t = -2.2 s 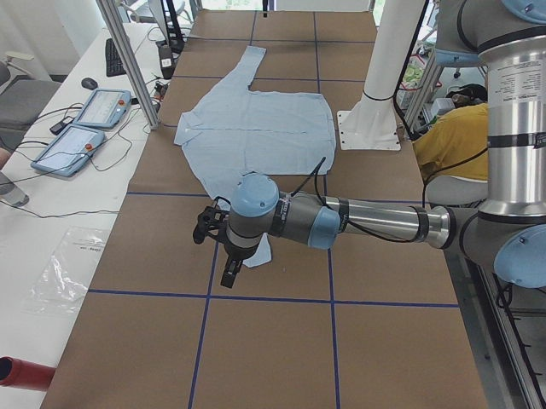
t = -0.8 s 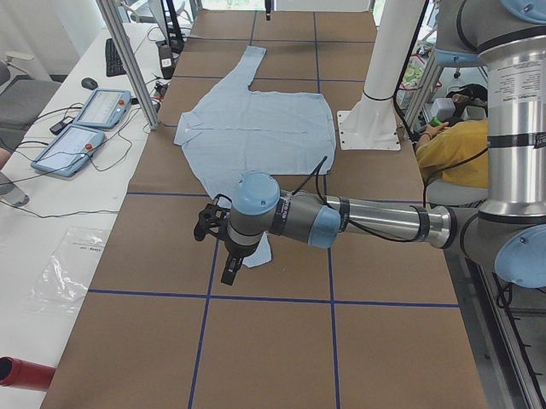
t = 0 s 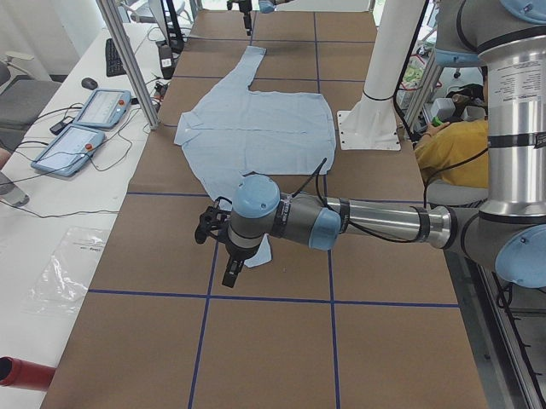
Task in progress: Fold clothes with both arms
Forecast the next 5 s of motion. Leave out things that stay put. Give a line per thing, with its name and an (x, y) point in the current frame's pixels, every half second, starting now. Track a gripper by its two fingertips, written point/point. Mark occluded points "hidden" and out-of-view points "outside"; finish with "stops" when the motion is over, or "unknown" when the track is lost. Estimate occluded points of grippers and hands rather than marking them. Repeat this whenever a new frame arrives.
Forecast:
robot's right gripper: (251, 34)/(252, 30) (248, 41)/(249, 37) (250, 43)/(251, 38) (249, 44)/(250, 39) (250, 49)/(251, 43) (251, 50)/(251, 45) (249, 47)/(249, 47) (243, 48)/(243, 48) (241, 81)/(241, 81) (229, 112)/(230, 112) (225, 122)/(225, 122)

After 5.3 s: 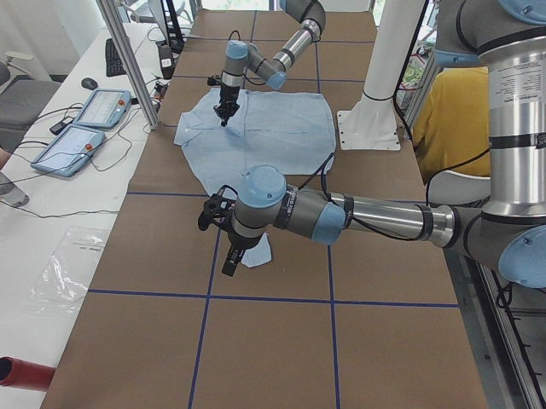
robot's left gripper: (229, 270)/(243, 242) (234, 262)/(247, 234) (242, 266)/(250, 238) (248, 269)/(250, 241) (255, 253)/(258, 229) (258, 254)/(260, 232) (261, 260)/(263, 240) (264, 262)/(266, 243) (266, 258)/(267, 249) (267, 251)/(267, 250) (266, 217)/(266, 217)
robot's right gripper: (224, 126)/(224, 126) (224, 131)/(229, 130) (222, 126)/(237, 124) (230, 117)/(245, 116) (232, 115)/(246, 114) (233, 115)/(247, 114) (233, 116)/(247, 115) (231, 97)/(245, 99) (232, 88)/(246, 90) stops

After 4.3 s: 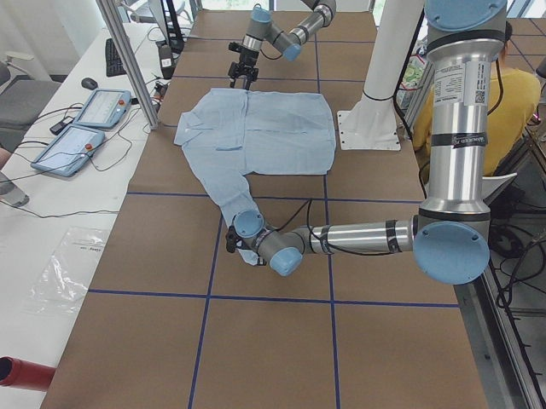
light blue shirt: (249, 145) (249, 143) (250, 140) (252, 138) (254, 135) stops
robot's left gripper: (268, 253)/(268, 253) (269, 233)/(269, 232) (246, 179)/(246, 179) (226, 132)/(226, 132) (225, 97)/(225, 97) (228, 85)/(228, 85) (241, 82)/(239, 75) (254, 87)/(250, 70) (261, 102)/(258, 85) (257, 113)/(255, 96) (257, 114)/(255, 97)
robot's right gripper: (232, 88)/(246, 90) (232, 88)/(246, 90) (230, 79)/(244, 81) (229, 71)/(241, 72) (233, 69)/(245, 68) (236, 67)/(247, 66) (239, 67)/(250, 65) (245, 80)/(255, 78) (278, 89)/(288, 86) (309, 98)/(318, 90) (315, 99)/(322, 91)

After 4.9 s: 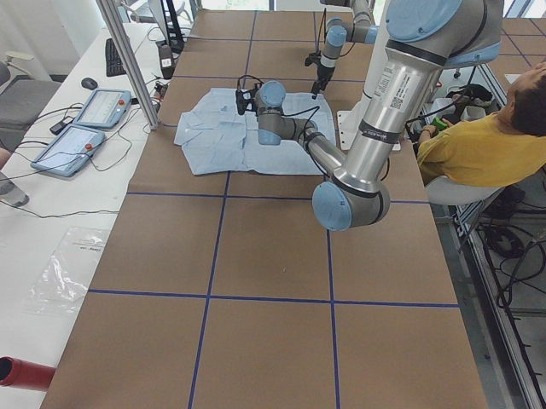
robot's left gripper: (256, 114)/(255, 97) (257, 115)/(255, 97) (256, 115)/(255, 98) (257, 121)/(255, 104) (265, 148)/(261, 131) (273, 173)/(268, 158) (290, 172)/(286, 159) (308, 173)/(304, 163) (318, 176)/(314, 167) (321, 175)/(319, 169) (326, 174)/(324, 170)

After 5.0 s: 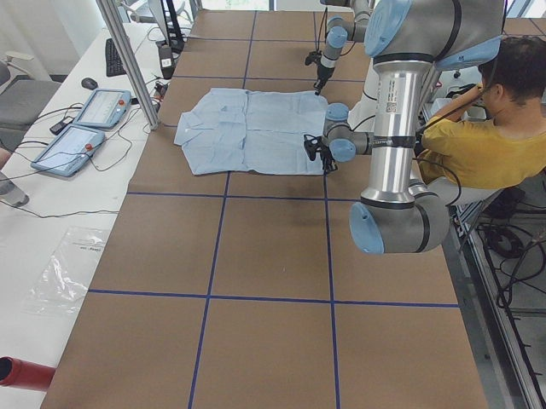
light blue shirt: (254, 133) (254, 132) (254, 130) (254, 127) (247, 128) (238, 131) (229, 133) (227, 133) stops
robot's left gripper: (326, 174)/(324, 169) (327, 169)/(326, 169) (333, 149)/(333, 148) (324, 135)/(324, 135) (285, 126)/(285, 126) (250, 131)/(250, 131) (220, 144)/(220, 143) (206, 161)/(206, 161) (201, 169)/(201, 169) stops
robot's right gripper: (317, 94)/(317, 94) (317, 95)/(317, 94) (318, 85)/(318, 85) (310, 69)/(310, 69) (289, 61)/(289, 61) (267, 59)/(267, 59) (243, 75)/(243, 74) (222, 83)/(222, 83) (217, 87)/(217, 87) (214, 82)/(214, 82) (214, 82)/(214, 82)

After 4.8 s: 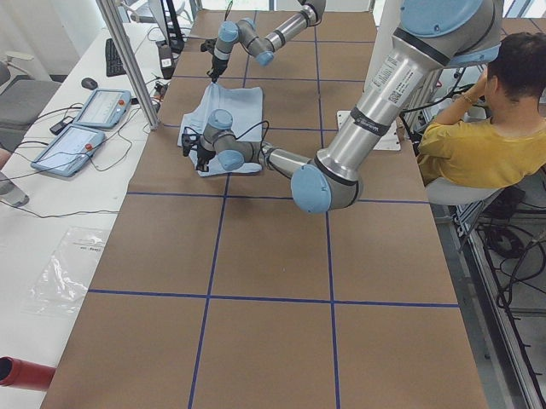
light blue shirt: (224, 131) (225, 131) (225, 131) (225, 131) (225, 131) (225, 131) (225, 131) (225, 131) (243, 121) (261, 111) (275, 107)
robot's left gripper: (198, 169)/(198, 169) (199, 172)/(199, 170) (208, 171)/(208, 167) (211, 172)/(211, 167) (211, 173)/(211, 169) (211, 173)/(211, 168) (211, 171)/(211, 166) (213, 171)/(212, 166) (213, 169)/(213, 164) (216, 161)/(215, 156) (241, 146)/(240, 141)
robot's right gripper: (214, 82)/(214, 82) (213, 83)/(214, 82) (219, 81)/(228, 76) (244, 82)/(255, 77) (252, 88)/(260, 85) (255, 90)/(261, 87) (259, 89)/(259, 89) (259, 87)/(259, 87) (277, 72)/(277, 72) (312, 73)/(312, 73) (341, 77)/(341, 77)

